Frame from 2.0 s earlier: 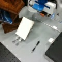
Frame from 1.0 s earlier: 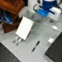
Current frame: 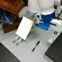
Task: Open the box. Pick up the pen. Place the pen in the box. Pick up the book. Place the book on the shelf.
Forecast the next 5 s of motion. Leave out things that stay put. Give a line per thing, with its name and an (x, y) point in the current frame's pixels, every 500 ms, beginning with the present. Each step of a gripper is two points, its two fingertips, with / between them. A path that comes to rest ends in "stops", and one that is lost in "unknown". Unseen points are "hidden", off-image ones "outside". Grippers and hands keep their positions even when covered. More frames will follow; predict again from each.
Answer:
gripper: (46, 30)/(55, 33) (46, 36)/(54, 38) (46, 38)/(54, 38) (48, 39)/(55, 39) (48, 40)/(55, 38) (48, 40)/(54, 39) (48, 41)/(54, 39) (49, 42)/(55, 40) (50, 42)/(55, 41) (52, 41)/(53, 41) (52, 41)/(53, 41)

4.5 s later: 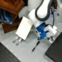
black box lid with white tab: (57, 49) (57, 49) (57, 49) (58, 49) (60, 51) hidden hidden hidden hidden hidden hidden
gripper: (52, 41)/(53, 41) (52, 41)/(53, 41) (53, 40)/(54, 40) (56, 39)/(57, 38) outside outside outside outside outside outside outside

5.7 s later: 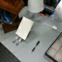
gripper: outside outside outside (49, 27)/(61, 29) (44, 27)/(55, 30) (38, 31)/(49, 33) (35, 35)/(44, 35) (35, 40)/(44, 38) (33, 44)/(42, 42) (31, 47)/(40, 45) (30, 48)/(39, 46)

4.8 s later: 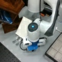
black and silver pen: (36, 47) (36, 47) (36, 47) (36, 47) (36, 47) (36, 47) (36, 46) (37, 45) (38, 44) (40, 42) (44, 40)
gripper: (30, 48)/(39, 46) (31, 48)/(39, 46) (32, 47)/(40, 46) (32, 47)/(40, 46) (32, 47)/(40, 46) (34, 47)/(38, 46) (35, 47)/(36, 46) (37, 46)/(38, 46) (37, 42)/(38, 42) (39, 40)/(41, 40) (43, 39)/(45, 40)

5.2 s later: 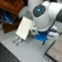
black and silver pen: (45, 39) (52, 42) (58, 46) (61, 49) (61, 50) stops
gripper: (45, 38)/(46, 39) (52, 40)/(54, 41) (60, 44)/(61, 44) outside outside outside (61, 46)/outside (59, 45)/outside (58, 43)/outside (52, 37)/outside (44, 30)/(53, 34)

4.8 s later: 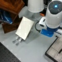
gripper: (46, 32)/(56, 36) (40, 27)/(49, 31) (35, 24)/(43, 28) (33, 22)/(40, 27) (31, 22)/(37, 26) (29, 23)/(35, 26) (29, 23)/(35, 26) (29, 23)/(34, 26) (29, 23)/(34, 26) (30, 25)/(32, 26) (30, 25)/(31, 25)

